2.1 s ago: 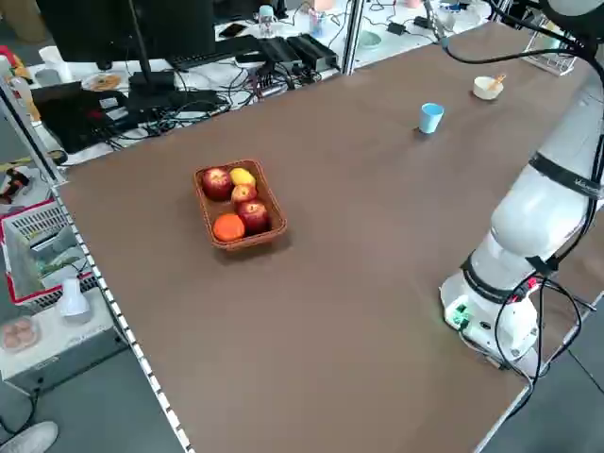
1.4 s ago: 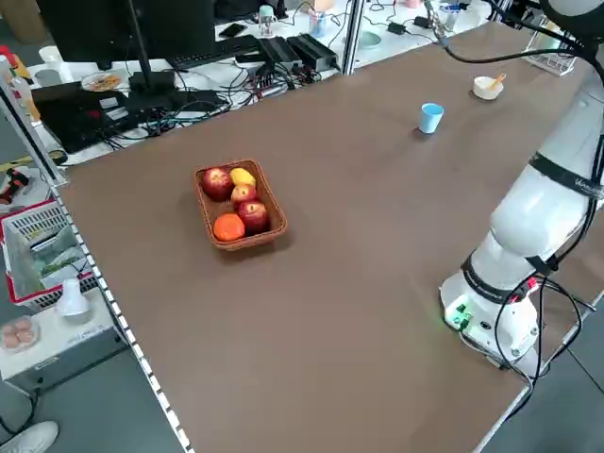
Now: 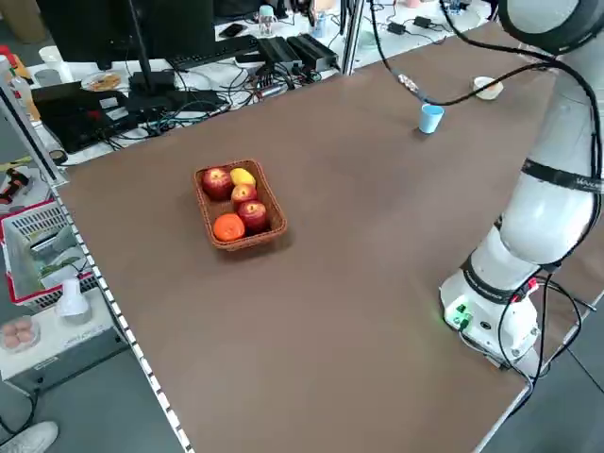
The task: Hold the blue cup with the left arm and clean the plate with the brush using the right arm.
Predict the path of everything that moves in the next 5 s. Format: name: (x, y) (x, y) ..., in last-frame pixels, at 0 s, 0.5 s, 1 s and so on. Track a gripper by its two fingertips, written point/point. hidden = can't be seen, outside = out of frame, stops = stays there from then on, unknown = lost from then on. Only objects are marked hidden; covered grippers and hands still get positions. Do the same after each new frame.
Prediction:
left gripper: (342, 31)/(312, 26) (333, 81)/(312, 70) (358, 98)/(337, 86) (383, 115)/(362, 103) (405, 123)/(384, 111) (422, 125)/(402, 112) (427, 125)/(407, 112) (431, 125)/(412, 112) (436, 124)/(417, 111) (439, 124)/(420, 110) (442, 123)/(423, 110)
right gripper: outside outside outside (520, 63)/(505, 54) (516, 68)/(501, 58) (510, 74)/(495, 64) (508, 77)/(494, 67) (506, 79)/(493, 70) (505, 81)/(492, 73) stops

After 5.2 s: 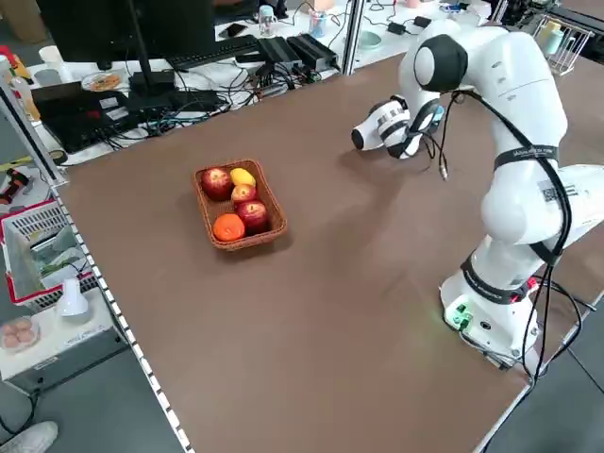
right gripper: (501, 79)/(495, 76) (494, 69)/(488, 65) (486, 59)/(480, 55) (470, 60)/(465, 57) (455, 62)/(449, 59) (450, 71)/(444, 67) (447, 78)/(441, 74) (445, 82)/(439, 79) (443, 87)/(438, 83) (442, 90)/(437, 87) (441, 94)/(436, 90)

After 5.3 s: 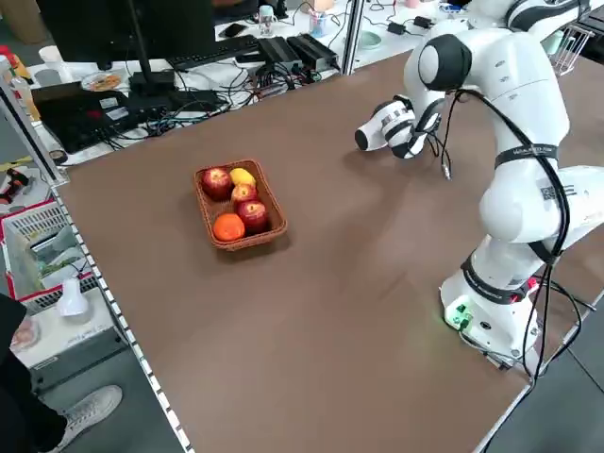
right gripper: (441, 96)/(435, 93) (441, 97)/(435, 93) (441, 97)/(435, 93) (441, 98)/(435, 94) (441, 98)/(435, 94) (441, 95)/(436, 91) (446, 79)/(441, 75) (457, 63)/(452, 59) (473, 58)/(468, 54) (484, 63)/(479, 59) (494, 71)/(489, 67)

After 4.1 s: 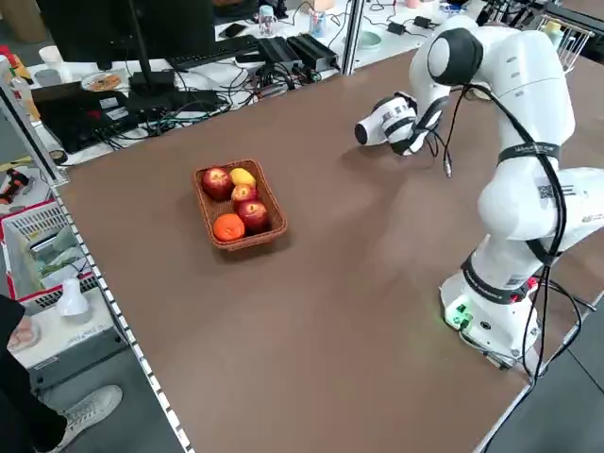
left gripper: (441, 118)/(427, 109) (441, 118)/(427, 109) (441, 119)/(427, 109) (441, 120)/(426, 109) (441, 121)/(424, 108) (442, 122)/(422, 108) (432, 118)/(412, 104) (420, 114)/(401, 101) (401, 106)/(381, 93) (377, 94)/(354, 83) (362, 85)/(337, 77)
right gripper: (477, 57)/(471, 53) (486, 64)/(481, 61) (496, 72)/(491, 69) (502, 76)/(494, 71) (504, 76)/(493, 69) (506, 76)/(493, 67) (515, 65)/(500, 57) (525, 53)/(510, 44) (531, 45)/(516, 37) outside outside

